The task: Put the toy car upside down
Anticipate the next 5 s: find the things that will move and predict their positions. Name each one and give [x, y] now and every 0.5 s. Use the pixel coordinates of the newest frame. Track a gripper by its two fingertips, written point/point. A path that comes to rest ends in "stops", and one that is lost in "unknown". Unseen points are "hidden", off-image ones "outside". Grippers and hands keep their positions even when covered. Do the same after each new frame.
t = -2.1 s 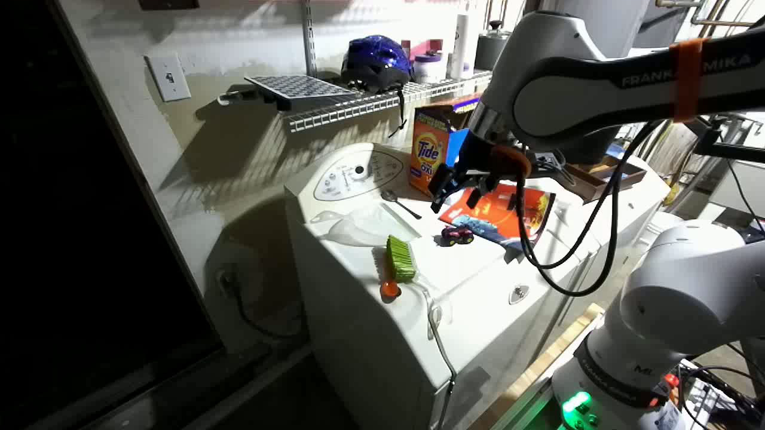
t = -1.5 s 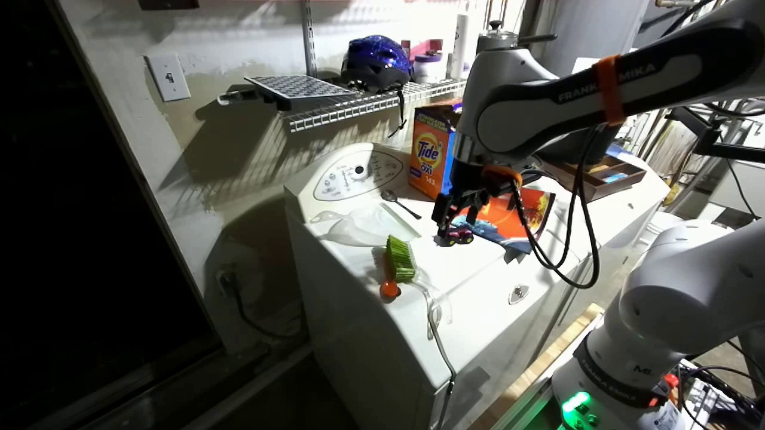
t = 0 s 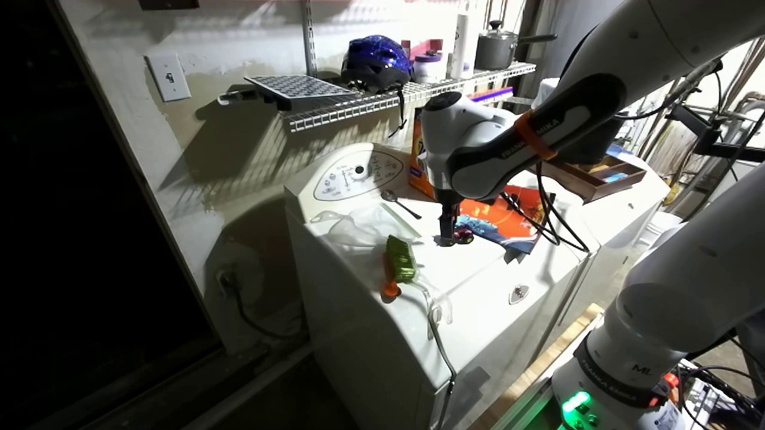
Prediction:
dark red toy car: [457, 235] [457, 235] [457, 235] [458, 235] [461, 234] [461, 234] [460, 234] [448, 231] [438, 229] [431, 229] [423, 228]
gripper: [456, 215]/[450, 240] [448, 222]/[449, 245] [445, 223]/[448, 245] [444, 228]/[445, 245] [448, 224]/[449, 242] [454, 222]/[457, 242] [460, 227]/[462, 238] [450, 227]/[451, 236] [433, 229]/[435, 238] [429, 229]/[430, 237] [424, 227]/[423, 236]

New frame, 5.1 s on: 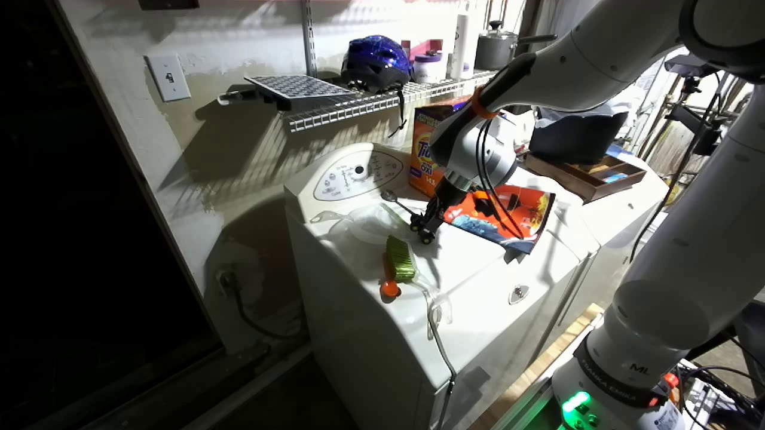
gripper: [423, 227]/[422, 236] [419, 228]/[417, 237] [427, 233]/[426, 250] [435, 222]/[432, 241] [435, 215]/[430, 233] [432, 208]/[421, 222] [431, 207]/[415, 219] [427, 213]/[409, 225] [428, 220]/[410, 233] [425, 219]/[406, 231] [419, 225]/[407, 233]

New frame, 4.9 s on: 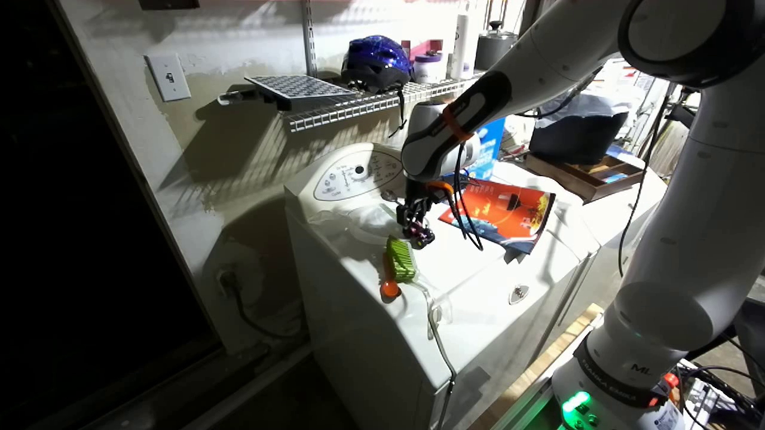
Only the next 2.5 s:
dark red toy car: [420, 233] [427, 231] [433, 231] [438, 235] [443, 240] [443, 240]
gripper: [419, 226]/[407, 234] [428, 220]/[416, 228] [443, 216]/[433, 225] [450, 228]/[441, 238] [459, 231]/[446, 245] [460, 213]/[445, 228]

